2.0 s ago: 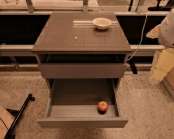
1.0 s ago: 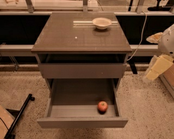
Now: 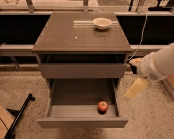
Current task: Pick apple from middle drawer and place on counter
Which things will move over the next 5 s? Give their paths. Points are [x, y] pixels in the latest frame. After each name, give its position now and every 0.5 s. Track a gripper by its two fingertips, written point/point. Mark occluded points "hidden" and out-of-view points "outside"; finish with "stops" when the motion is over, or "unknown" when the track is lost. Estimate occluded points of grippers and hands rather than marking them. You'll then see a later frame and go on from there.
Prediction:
robot gripper: [124, 99]/[130, 62] [116, 103]/[123, 68] [111, 106]/[119, 73] [108, 108]/[115, 78] [105, 109]/[112, 82] [100, 111]/[108, 87] [100, 111]/[107, 89] [100, 110]/[106, 91] [99, 110]/[106, 94] [99, 110]/[104, 98] [99, 109]/[102, 100]

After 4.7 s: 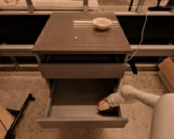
red apple: [103, 105] [104, 105] [108, 100] [118, 91] [132, 73] [142, 58] [142, 53] [140, 48] [135, 41] [125, 36] [115, 31]
robot gripper: [99, 109]/[102, 100] [99, 109]/[102, 100] [103, 103]/[106, 95] [113, 94]/[116, 85] [126, 77]/[129, 67] [134, 63]/[137, 53] [135, 58]/[136, 48] [133, 53]/[135, 44] [127, 44]/[130, 36] [118, 39]/[121, 31] [109, 34]/[112, 25]

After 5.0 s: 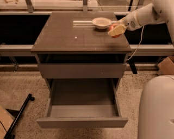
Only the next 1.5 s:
red apple: [115, 31] [109, 33] [104, 34] [100, 35]
robot gripper: [109, 34]/[112, 25] [104, 37]/[109, 25] [100, 40]/[106, 25] [97, 42]/[104, 26]

